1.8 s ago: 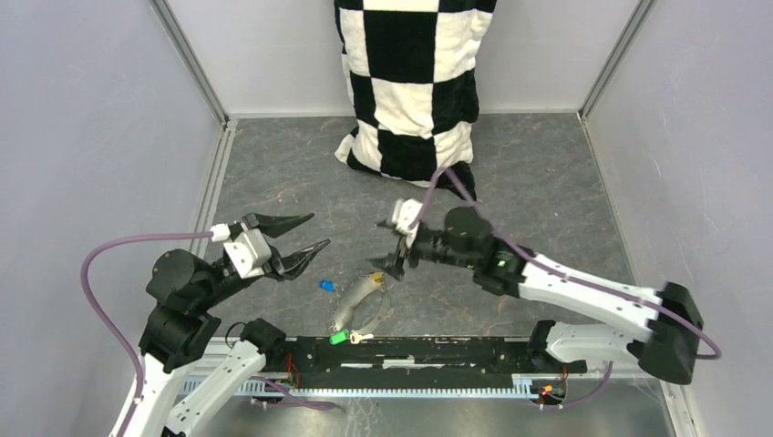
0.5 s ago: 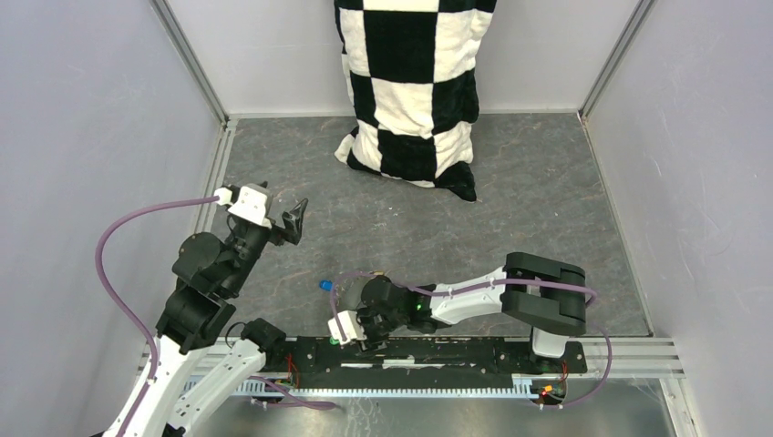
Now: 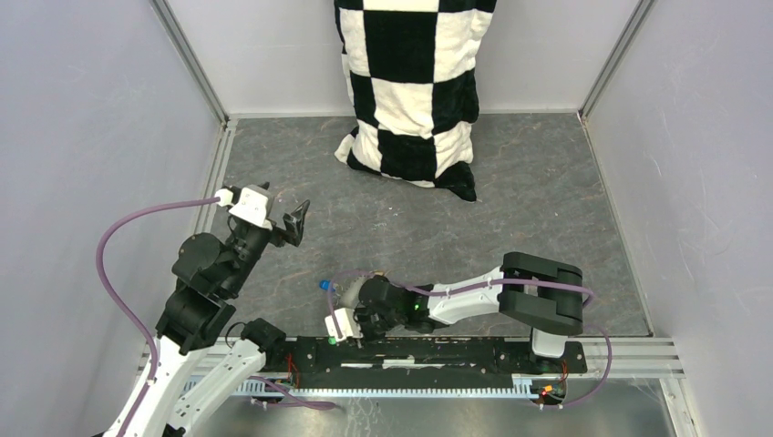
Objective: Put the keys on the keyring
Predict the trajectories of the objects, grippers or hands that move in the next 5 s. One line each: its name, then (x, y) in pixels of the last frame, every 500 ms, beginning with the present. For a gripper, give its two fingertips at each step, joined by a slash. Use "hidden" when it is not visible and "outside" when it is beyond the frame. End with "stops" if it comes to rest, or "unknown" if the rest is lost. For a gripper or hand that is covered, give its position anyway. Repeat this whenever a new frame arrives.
large flat metal keyring: (354, 301) (352, 299) (358, 284) (351, 281) (352, 279) (364, 280) (388, 275) stops
key with green tag: (339, 338) (338, 340) (343, 310) (345, 276) (357, 257) (381, 257) (418, 250) (423, 251) stops
key with blue tag: (327, 286) (326, 286) (327, 285) hidden hidden hidden (371, 250) stops
key with yellow tag: (378, 276) hidden (378, 263) (367, 285) (355, 300) (342, 305) (349, 299) stops
robot's left gripper: (272, 183)/(308, 199) (274, 184)/(312, 202) (282, 188)/(318, 209) (322, 231)/(340, 267) (328, 236)/(341, 279) (331, 222)/(346, 263) (337, 228)/(349, 266) stops
robot's right gripper: (351, 339)/(349, 334) (348, 331)/(348, 331) (350, 303)/(350, 303) (356, 261)/(356, 261) (351, 244)/(351, 244) (347, 233)/(347, 233) (353, 234)/(355, 229) (434, 253)/(449, 238) (425, 246)/(438, 232) (426, 248)/(435, 239) (430, 246)/(444, 239)

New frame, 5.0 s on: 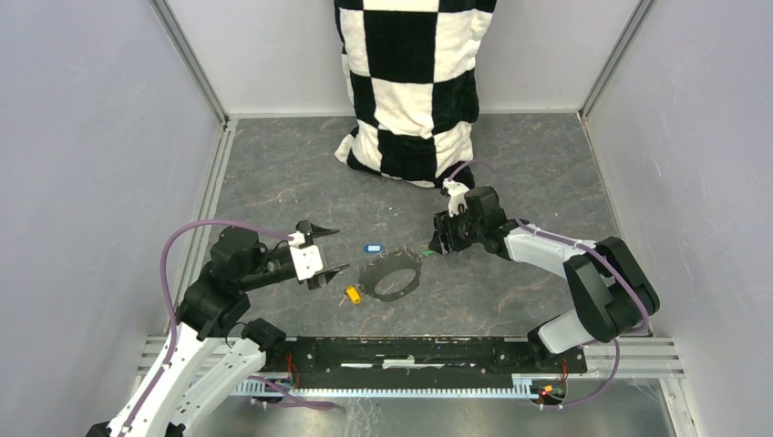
key with green tag: (429, 252) (428, 251) (426, 251) (426, 250) (427, 250) (424, 245) (420, 239) stops
robot's right gripper: (430, 247)/(444, 240) (422, 243)/(436, 240) (410, 242)/(422, 238) (415, 238)/(426, 234) (415, 241)/(419, 239) (406, 232)/(406, 232) (403, 229)/(410, 225) (419, 241)/(428, 234) (418, 246)/(422, 242) (432, 234)/(437, 231) (426, 268)/(434, 252)

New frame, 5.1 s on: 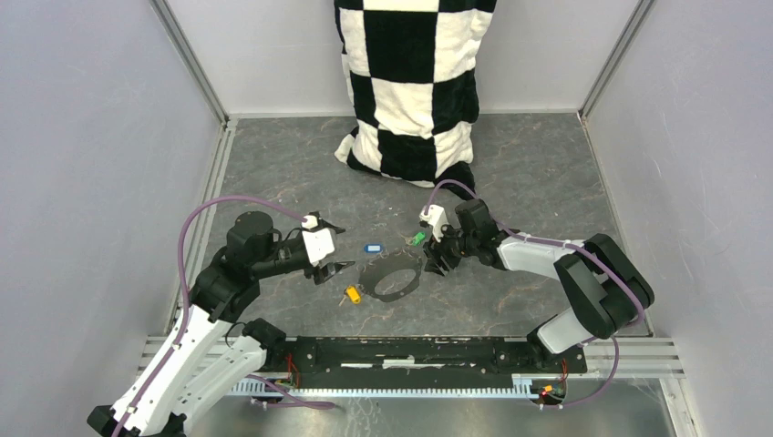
large flat metal keyring: (390, 276) (390, 276) (369, 282) (358, 282) (348, 281) (356, 289) (364, 297) (344, 300) (361, 285) (359, 290) (347, 295)
key with blue tag: (373, 249) (373, 249) (371, 255) (354, 259) (336, 264) hidden hidden (345, 284) (380, 267) (377, 270) (347, 287)
key with yellow tag: (351, 295) (351, 295) (338, 296) (339, 299) (342, 302) (364, 309) (388, 316) (335, 316) (383, 309) (387, 308) (326, 324)
robot's left gripper: (346, 232)/(355, 261) (345, 232)/(354, 261) (346, 236)/(354, 264) (358, 262)/(358, 274) (357, 260)/(358, 278) (355, 262)/(355, 269) (353, 271)/(353, 271) (352, 269)/(352, 269) (352, 252)/(352, 252) (351, 266)/(351, 266) (358, 265)/(358, 265)
robot's right gripper: (425, 268)/(432, 252) (420, 261)/(422, 257) (399, 264)/(399, 264) (372, 258)/(372, 258) (358, 257)/(358, 257) (354, 263)/(354, 263) (358, 272)/(355, 255) (376, 271)/(375, 247) (389, 273)/(388, 250) (375, 267)/(373, 243) (365, 275)/(362, 254)

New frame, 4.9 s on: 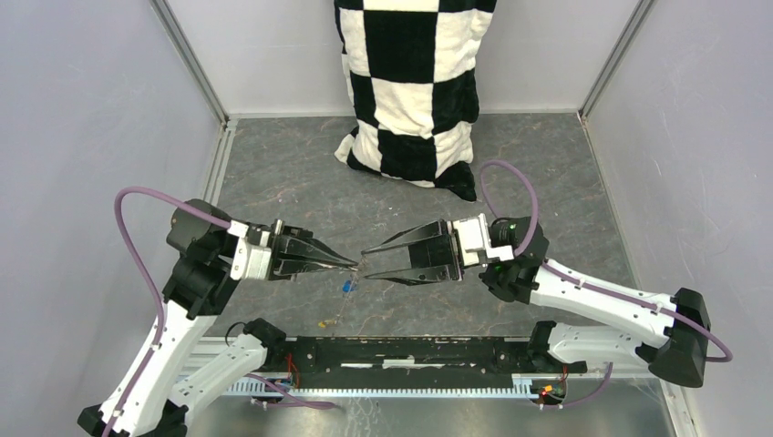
large flat metal keyring: (347, 296) (351, 292) (361, 291) (365, 290) (371, 283) (370, 292) (370, 310) (363, 333) (356, 333) (360, 330) (361, 330)
key with blue tag: (347, 287) (351, 280) (339, 286) (334, 297) (335, 276) (346, 289) hidden hidden hidden (358, 316) (358, 316)
key with yellow tag: (325, 324) (339, 324) (339, 321) (350, 328) (375, 311) (361, 326) (369, 341) (383, 356) (379, 361) (381, 349) (378, 347)
robot's left gripper: (357, 266)/(357, 266) (360, 261)/(360, 261) (358, 251)/(357, 259) (352, 256)/(352, 259) (353, 252)/(354, 254) (350, 254)/(350, 254) (352, 278)/(352, 278) (344, 293)/(344, 293) (337, 298)/(337, 298) (344, 289)/(344, 289) (344, 288)/(344, 288)
robot's right gripper: (366, 274)/(363, 252) (357, 263)/(357, 263) (355, 255)/(355, 255) (352, 256)/(352, 256) (349, 252)/(349, 252) (347, 256)/(347, 251) (369, 241)/(377, 206) (409, 222)/(425, 202) (414, 216)/(433, 199) (413, 235)/(427, 218) (414, 249)/(424, 234)

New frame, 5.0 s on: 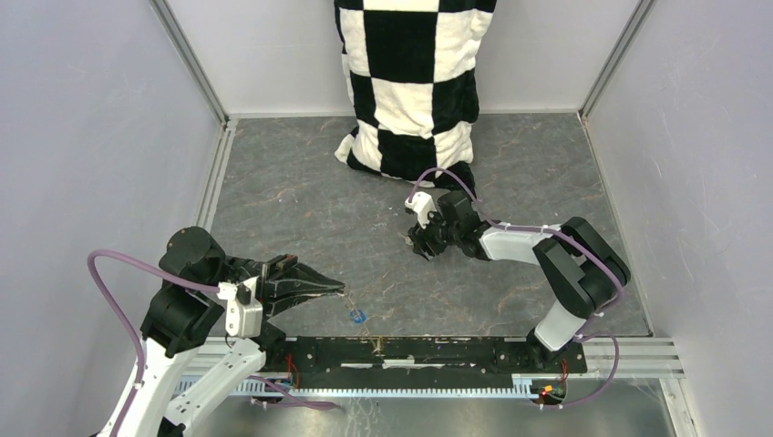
large flat metal keyring: (361, 330) (360, 330) (361, 330) (368, 326) (372, 323) (374, 320) stops
key with green tag: (414, 241) (415, 237) (412, 238) (405, 245) (387, 258) (374, 273) (376, 281) (379, 281) (370, 281) (369, 284) (368, 287)
key with yellow tag: (378, 346) (377, 346) (374, 350) (379, 366) (383, 372) (385, 367) (384, 359) (381, 350) stops
robot's left gripper: (344, 288)/(344, 288) (344, 288)/(344, 288) (345, 289)/(345, 289) (351, 290)/(351, 290) (359, 281)/(359, 281) stops
robot's right gripper: (415, 249)/(425, 234) (417, 240)/(423, 233) (414, 236)/(414, 236) (415, 233)/(415, 233) (387, 244)/(387, 244) (375, 268)/(375, 268) (377, 271)/(377, 271) (379, 271)/(379, 271) (372, 277)/(372, 277) (371, 280)/(371, 280) (370, 284)/(370, 284)

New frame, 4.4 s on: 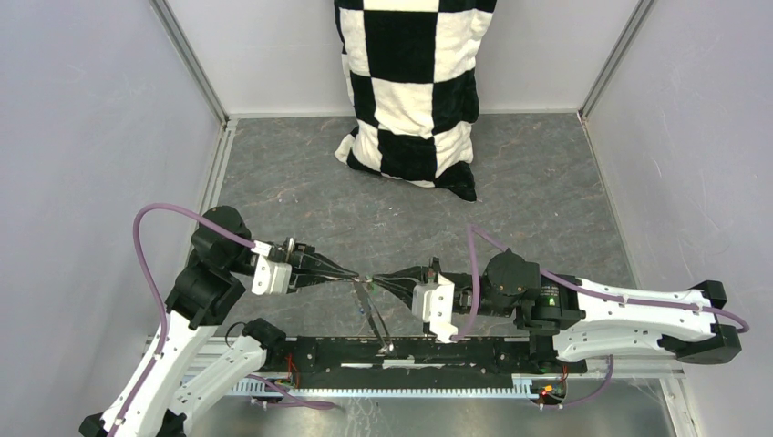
key with green tag: (370, 284) (368, 286) (367, 289) (370, 289) (390, 276) (376, 286) (375, 286) (374, 284) (371, 286) stops
key with yellow tag: (385, 350) (384, 352) (384, 354) (383, 355) (385, 356) (381, 360) stops
robot's right gripper: (371, 279)/(371, 279) (371, 283)/(371, 283) (368, 288)/(368, 288) (361, 292)/(361, 292) (384, 278)/(384, 278) (375, 286)/(375, 286) (372, 288)/(372, 288) (375, 282)/(375, 282) (373, 284)/(373, 284) (370, 284)/(370, 284) (367, 287)/(367, 287)

